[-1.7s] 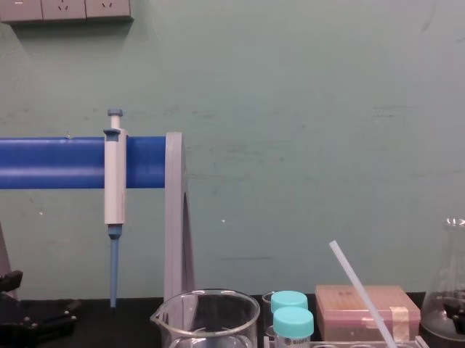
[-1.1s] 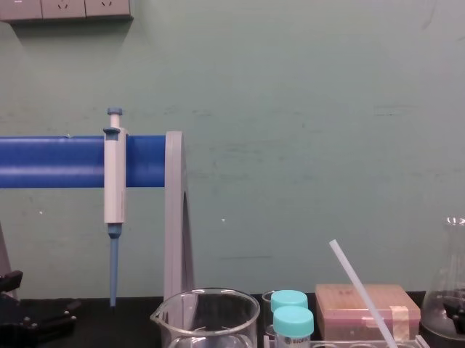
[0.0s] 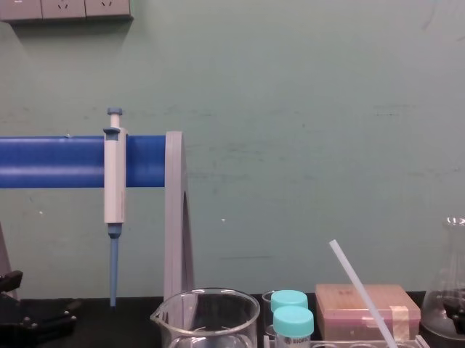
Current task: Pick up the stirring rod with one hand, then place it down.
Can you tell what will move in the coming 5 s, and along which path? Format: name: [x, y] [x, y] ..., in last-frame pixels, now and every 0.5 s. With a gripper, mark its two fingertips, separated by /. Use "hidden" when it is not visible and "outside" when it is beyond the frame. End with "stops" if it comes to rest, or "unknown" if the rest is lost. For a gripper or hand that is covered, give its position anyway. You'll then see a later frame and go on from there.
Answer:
translucent white stirring rod: [382, 327] [382, 327] [382, 327] [382, 327] [382, 327] [382, 327] [382, 326] [383, 322] [384, 303] [393, 282] [407, 259]
right black gripper: [446, 309]/[464, 281] [430, 299]/[459, 272] [413, 289]/[453, 262] [361, 302]/[398, 273] [337, 306]/[379, 280] [340, 304]/[373, 284] [348, 300]/[369, 287] [355, 291]/[366, 284] [360, 266]/[371, 260] [375, 239]/[387, 235] [396, 213]/[410, 209]

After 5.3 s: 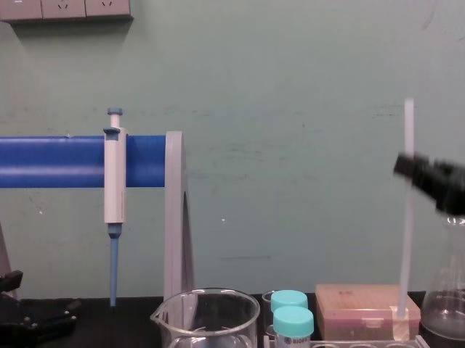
translucent white stirring rod: [408, 208] [416, 124] [420, 128] [421, 135] [416, 143] [412, 151] [411, 157] [410, 161] [409, 163] [409, 166] [410, 178]
right black gripper: [400, 165]/[416, 161] [412, 77]/[429, 75] [414, 80]/[432, 79] [414, 87]/[431, 86] [409, 95]/[426, 94] [405, 104]/[421, 102] [403, 110]/[420, 108] [400, 114]/[418, 112] [399, 116]/[417, 114] [399, 119]/[416, 116] [400, 131]/[416, 128]

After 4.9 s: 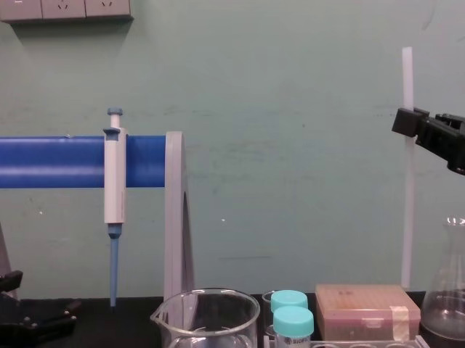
translucent white stirring rod: [409, 168] [416, 218] [412, 251] [405, 277] [401, 300] [397, 313] [390, 321] [382, 327] stops
right black gripper: [399, 121]/[416, 118] [403, 172]/[419, 168] [397, 207]/[413, 202] [390, 234]/[404, 229] [385, 260]/[398, 254] [381, 274]/[394, 268] [375, 280]/[390, 270] [369, 272]/[395, 254] [380, 270]/[419, 247] [408, 298]/[448, 273] [424, 313]/[464, 288]

